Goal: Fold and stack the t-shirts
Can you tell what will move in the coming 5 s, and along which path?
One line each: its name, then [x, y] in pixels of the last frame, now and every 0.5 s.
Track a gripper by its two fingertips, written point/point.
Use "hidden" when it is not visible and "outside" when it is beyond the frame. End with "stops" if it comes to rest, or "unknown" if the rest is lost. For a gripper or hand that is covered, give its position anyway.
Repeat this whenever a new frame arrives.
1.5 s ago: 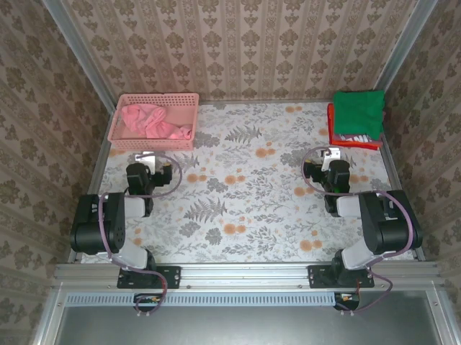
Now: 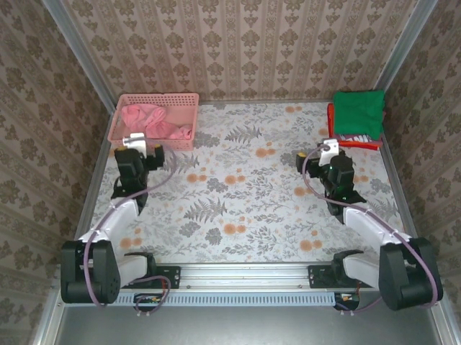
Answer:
pink t-shirt: [153, 122] [153, 122] [154, 123] [154, 123] [156, 119] [172, 113] [198, 106] [214, 111] [228, 118] [237, 133] [242, 156]
robot's left gripper: [127, 148]/[155, 145] [119, 117]/[146, 112] [133, 112]/[156, 110] [148, 112]/[151, 112] [148, 101]/[148, 101] [144, 51]/[144, 51] [175, 29]/[175, 29] [194, 65]/[194, 65] [180, 82]/[180, 82] [180, 101]/[180, 101] [192, 121]/[192, 121]
robot's right gripper: [302, 153]/[328, 149] [254, 165]/[277, 149] [227, 172]/[248, 155] [224, 168]/[245, 149] [225, 166]/[247, 147] [227, 163]/[249, 146] [227, 159]/[249, 146] [231, 149]/[234, 148] [271, 134]/[271, 134] [288, 127]/[288, 127] [281, 151]/[281, 151]

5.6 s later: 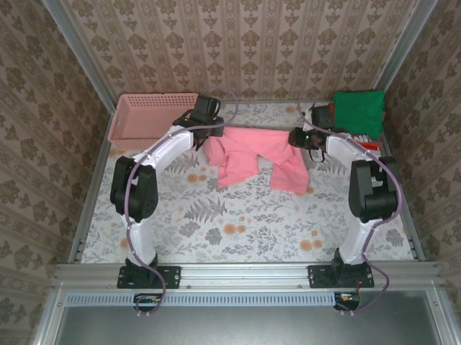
pink t-shirt: [256, 155] [257, 156] [257, 156] [257, 156] [258, 155] [258, 156] [254, 163] [248, 172] [246, 175] stops
robot's left gripper: [210, 124]/[218, 125] [206, 148]/[231, 149] [213, 176]/[226, 173] [219, 176]/[219, 176] [210, 160]/[210, 160] [180, 144]/[180, 144] [173, 171]/[173, 171] [165, 200]/[177, 193] [166, 192]/[181, 186] [175, 189]/[187, 187] [178, 180]/[189, 177]
robot's right gripper: [291, 139]/[296, 140] [290, 155]/[308, 158] [277, 180]/[292, 181] [280, 181]/[281, 181] [302, 147]/[303, 147] [325, 131]/[325, 131] [326, 142]/[326, 142] [320, 141]/[336, 148] [295, 159]/[313, 162] [293, 158]/[311, 162] [293, 161]/[310, 165]

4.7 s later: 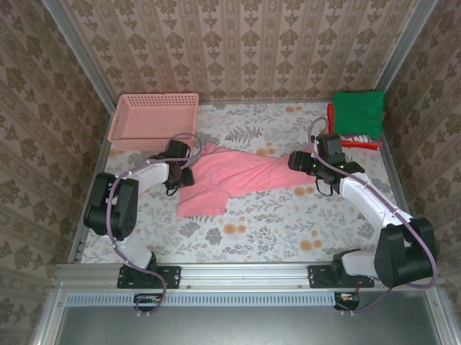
pink t-shirt: [246, 175] [246, 175] [245, 176] [244, 176] [243, 177] [242, 178] [242, 178] [242, 178] [242, 178] [248, 169] [251, 155]
robot's left gripper: [178, 184]/[188, 181] [178, 182]/[188, 179] [177, 186]/[187, 183] [178, 185]/[179, 185] [177, 189]/[178, 189] [178, 188]/[178, 188] [177, 188]/[177, 188] [177, 188]/[177, 187] [177, 187]/[177, 187] [175, 185]/[175, 185] [144, 141]/[144, 141]
robot's right gripper: [293, 160]/[310, 164] [293, 161]/[311, 165] [293, 163]/[311, 167] [303, 169]/[320, 175] [307, 183]/[318, 189] [305, 180]/[316, 186] [304, 172]/[315, 178] [303, 174]/[314, 181] [309, 173]/[312, 176] [314, 171]/[314, 171] [341, 121]/[341, 121]

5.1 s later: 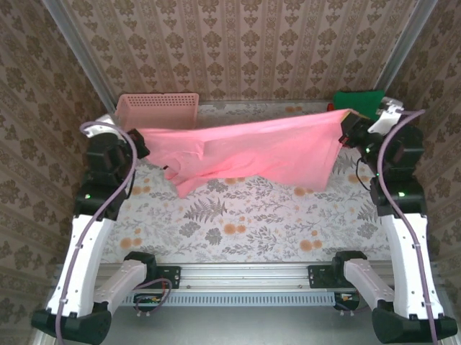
pink t-shirt: [249, 150] [243, 142] [247, 144] [251, 145] [255, 147] [257, 153] [259, 162] [260, 171] stops
pink plastic basket: [155, 121] [155, 121] [155, 121] [155, 121] [155, 121] [155, 121] [155, 121] [155, 121] [155, 121] [151, 119] [144, 116]
robot's left gripper: [135, 132]/[135, 132] [101, 97]/[101, 97] [127, 72]/[127, 72] [147, 31]/[147, 31] [162, 110]/[162, 110] [180, 186]/[180, 186] [180, 199]/[180, 199] [170, 209]/[185, 197] [181, 170]/[203, 162] [201, 134]/[221, 127] [185, 129]/[205, 120]
robot's right gripper: [348, 113]/[348, 113] [382, 87]/[382, 87] [369, 73]/[370, 73] [372, 38]/[372, 38] [367, 123]/[367, 124] [343, 193]/[343, 193] [350, 201]/[350, 201] [347, 195]/[362, 212] [302, 169]/[324, 176] [290, 165]/[312, 171] [291, 165]/[313, 171]

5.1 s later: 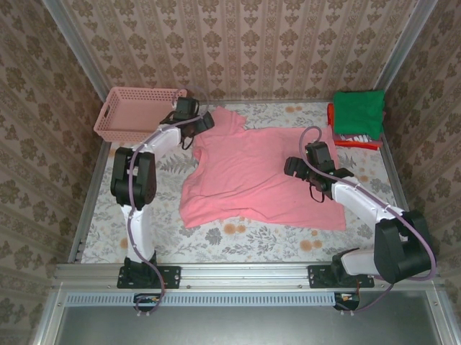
robot's left gripper: [188, 130]/[208, 122] [208, 139]/[224, 134] [203, 150]/[215, 145] [190, 151]/[205, 144] [199, 158]/[213, 153] [193, 169]/[206, 162] [184, 158]/[203, 148] [169, 209]/[185, 200] [180, 228]/[189, 219] stops
robot's right gripper: [291, 165]/[313, 171] [282, 167]/[300, 173] [281, 166]/[299, 172] [282, 166]/[300, 172] [300, 168]/[316, 176] [306, 168]/[319, 179] [300, 160]/[319, 171] [275, 177]/[296, 178] [279, 182]/[301, 183] stops

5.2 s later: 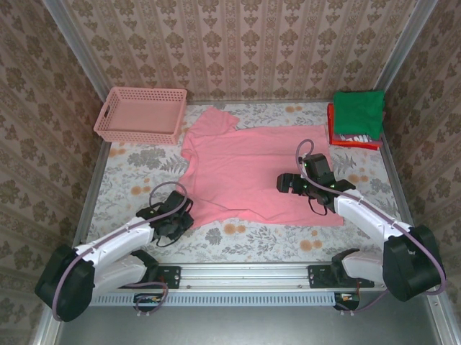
pink t-shirt: [256, 172] [256, 172] [256, 172] [256, 172] [256, 172] [256, 172] [257, 172] [258, 171] [258, 167] [257, 163] [257, 158]
robot's left gripper: [184, 226]/[188, 223] [185, 221]/[185, 221] [183, 218]/[183, 218] [182, 219]/[182, 219] [182, 218]/[182, 218] [182, 216]/[182, 216] [182, 216]/[182, 216] [179, 209]/[179, 209] [176, 195]/[176, 195] [178, 181]/[178, 181] [182, 169]/[182, 169]
robot's right gripper: [281, 182]/[303, 184] [316, 178]/[341, 187] [340, 210]/[349, 221] [335, 216]/[340, 223] [335, 215]/[339, 221] [336, 220]/[341, 227] [339, 227]/[340, 228] [344, 221]/[344, 221] [351, 209]/[351, 209] [351, 200]/[352, 200] [352, 186]/[352, 186]

